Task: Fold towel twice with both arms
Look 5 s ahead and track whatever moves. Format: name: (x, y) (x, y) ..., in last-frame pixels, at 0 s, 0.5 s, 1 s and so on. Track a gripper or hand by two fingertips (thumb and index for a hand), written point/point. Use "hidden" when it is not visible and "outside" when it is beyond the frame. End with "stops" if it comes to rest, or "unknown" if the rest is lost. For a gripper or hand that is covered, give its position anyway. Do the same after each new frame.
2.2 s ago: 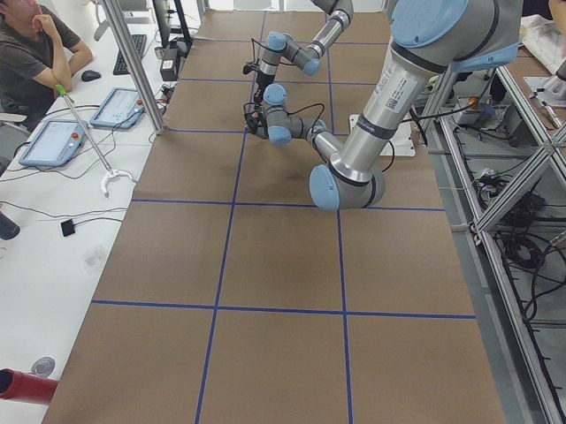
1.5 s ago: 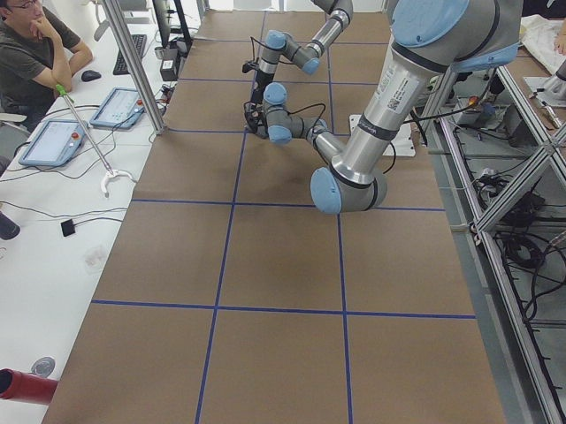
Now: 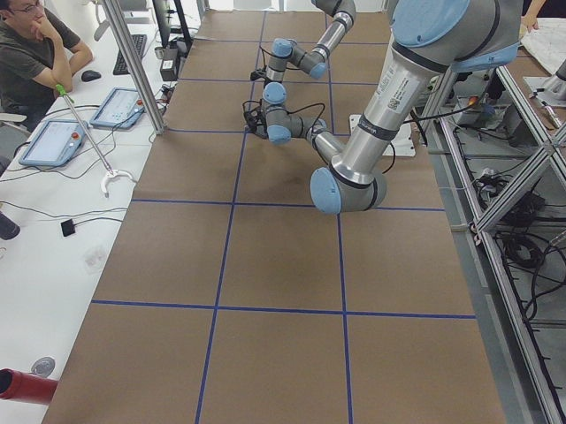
robot's right gripper: (263, 118)/(267, 116) (264, 117)/(265, 116) (264, 116)/(264, 116) (263, 115)/(263, 115) (259, 112)/(259, 112) (257, 110)/(257, 110) (254, 107)/(254, 107) (252, 107)/(252, 107) (249, 110)/(249, 110) (248, 110)/(248, 110) (243, 110)/(248, 106)

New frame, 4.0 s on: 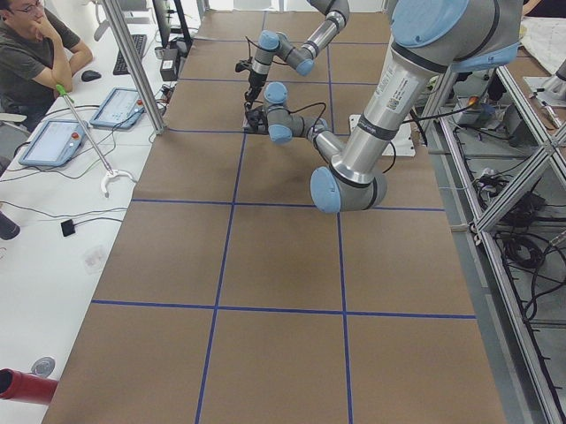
hand on the left: (37, 32)/(32, 23) (37, 32)/(32, 23) (37, 32)/(32, 23) (37, 32)/(32, 23) (37, 32)/(32, 23) (37, 32)/(32, 23) (38, 29)/(34, 20) (39, 21)/(39, 14) (40, 17)/(41, 10) stops
robot's left gripper: (268, 131)/(268, 131) (268, 131)/(268, 131) (267, 130)/(267, 130) (251, 127)/(251, 127) (242, 152)/(238, 141) (237, 208)/(239, 185) (233, 266)/(243, 242) (242, 283)/(250, 256) (254, 291)/(259, 261) (252, 293)/(257, 263) (247, 288)/(252, 258)
robot's right gripper: (249, 110)/(249, 110) (248, 110)/(248, 110) (243, 110)/(248, 106) (244, 95)/(253, 89) (251, 72)/(257, 66) (256, 48)/(259, 41) (265, 29)/(265, 21) (274, 22)/(273, 15) stops

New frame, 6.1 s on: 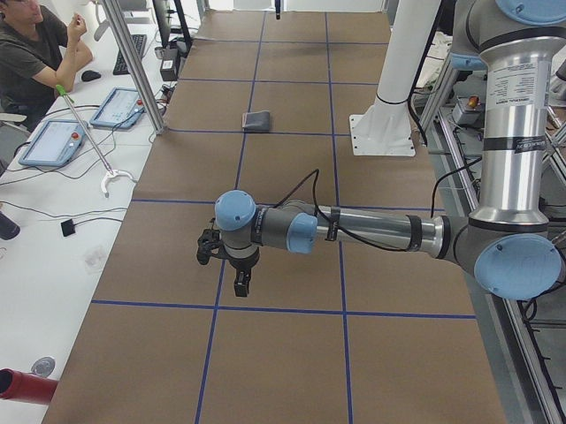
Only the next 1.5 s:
hand on the left: (74, 18)/(77, 14) (54, 15)/(56, 10) (40, 14)/(41, 7) (39, 16)/(39, 8)
robot's left gripper: (245, 291)/(250, 262) (251, 297)/(255, 268) stops

